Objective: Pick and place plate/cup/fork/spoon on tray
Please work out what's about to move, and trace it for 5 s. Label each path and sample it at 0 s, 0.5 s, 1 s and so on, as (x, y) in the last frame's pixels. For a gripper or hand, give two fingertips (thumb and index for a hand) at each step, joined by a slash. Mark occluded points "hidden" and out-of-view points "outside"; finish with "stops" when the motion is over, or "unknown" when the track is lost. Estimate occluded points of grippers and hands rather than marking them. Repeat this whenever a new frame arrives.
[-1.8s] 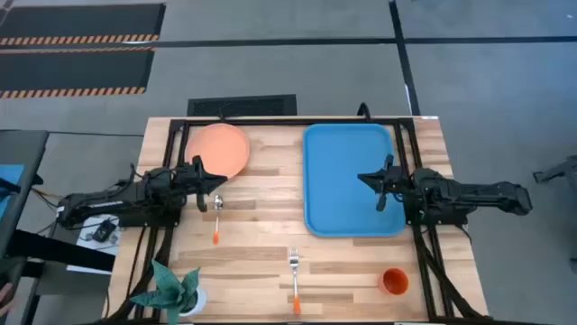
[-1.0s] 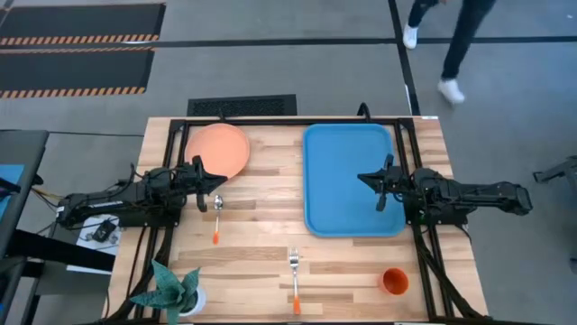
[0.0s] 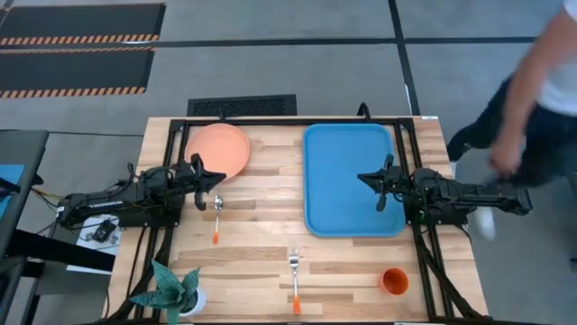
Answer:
blue tray: (353, 180) (353, 180) (353, 180) (353, 180) (353, 180) (353, 180) (347, 185) (343, 184) (338, 184) (333, 184) (323, 186)
passerby's hand: (511, 172)/(499, 174) (519, 255)/(509, 250) outside outside outside outside outside outside outside outside outside
robot's left gripper: (226, 176)/(226, 176) (233, 185)/(233, 185) (253, 181)/(253, 181) (283, 183)/(283, 183) (302, 181)/(303, 182) (304, 175)/(310, 180) (304, 172)/(307, 174) (301, 161)/(302, 162) (302, 156)/(303, 157) (301, 142)/(301, 143) (293, 134)/(293, 135)

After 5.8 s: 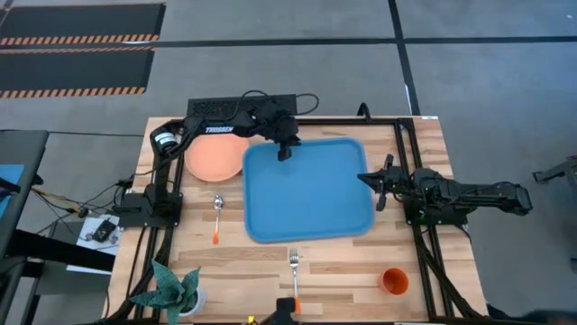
robot's left gripper: (300, 143)/(300, 144) (300, 146)/(300, 148) (301, 147)/(301, 149) (301, 143)/(301, 148) (275, 168)/(275, 168) (234, 186)/(234, 186) (243, 193)/(243, 193) (247, 187)/(247, 187) (254, 190)/(254, 190) (254, 182)/(254, 182) (255, 182)/(255, 182)

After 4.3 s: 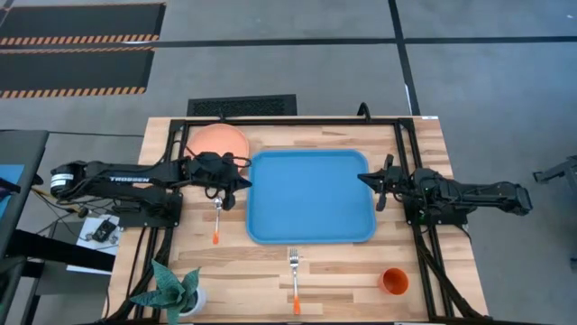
orange cup: (393, 281) (393, 281) (393, 281) (393, 281) (393, 281) (393, 281) (393, 281) hidden (383, 259) (366, 209) (348, 159)
robot's left gripper: (252, 184)/(252, 184) (254, 183)/(254, 183) (255, 184)/(255, 184) (257, 190)/(257, 190) (263, 190)/(263, 190) (267, 189)/(267, 189) (267, 190)/(267, 190) (267, 190)/(267, 190) (267, 190)/(267, 190) (266, 192)/(266, 192) (266, 194)/(266, 194)
robot's right gripper: (357, 177)/(358, 176) (360, 171)/(360, 170) (355, 176)/(355, 175) (344, 198)/(344, 197) (355, 231)/(355, 230) (379, 262)/(380, 257) (390, 290)/(396, 277) (382, 290)/(389, 278) (379, 282)/(382, 277) (365, 231)/(366, 229) (346, 163)/(346, 161)

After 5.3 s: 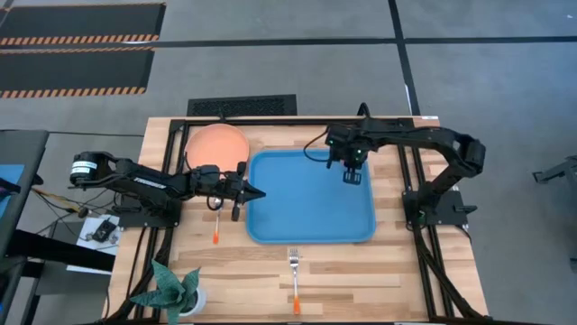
robot's left gripper: (266, 195)/(266, 195) (266, 194)/(266, 194) (266, 194)/(266, 194) (266, 194)/(266, 194) (265, 195)/(265, 195) (266, 195)/(266, 195) (264, 196)/(264, 196) (238, 212)/(238, 212) (214, 214)/(218, 217) stops
robot's right gripper: (350, 166)/(350, 165) (351, 168)/(351, 166) (349, 169)/(350, 166) (348, 169)/(349, 162) (353, 161)/(356, 152) (328, 162)/(328, 161) (310, 182)/(310, 182) (316, 181)/(316, 181) (317, 188)/(317, 187) stops

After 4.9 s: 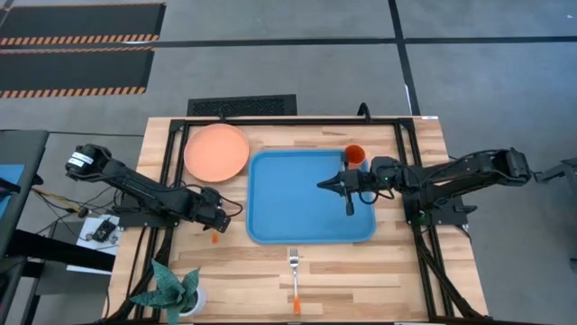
spoon with orange handle: (217, 219) (212, 221) (231, 219) (246, 205) (261, 191) stops
robot's left gripper: (214, 214)/(219, 217) (217, 219)/(217, 220) (235, 216)/(235, 216) (258, 188)/(258, 188) (263, 186)/(264, 187) (260, 185)/(261, 186) (264, 182)/(265, 182) (274, 172)/(274, 172) (273, 168)/(273, 168) (269, 171)/(269, 171) (267, 169)/(267, 170)

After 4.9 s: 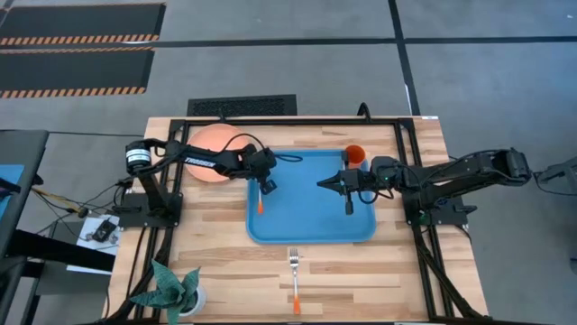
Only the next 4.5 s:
salmon pink plate: (217, 153) (217, 153) (217, 152) (218, 149) (235, 144) (286, 175) (310, 190) (317, 190) (319, 194) (318, 195)
robot's left gripper: (268, 169)/(268, 170) (244, 171)/(244, 171) (230, 173)/(234, 179) (226, 175)/(226, 176) (245, 169)/(245, 169) (290, 212)/(290, 212) (302, 218)/(302, 218) (311, 222)/(311, 222) stops
robot's right gripper: (317, 185)/(317, 184) (317, 186)/(317, 185) (317, 185)/(317, 185) (317, 185)/(317, 185) (318, 186)/(318, 185) (340, 182)/(340, 181) (351, 180)/(351, 180) stops

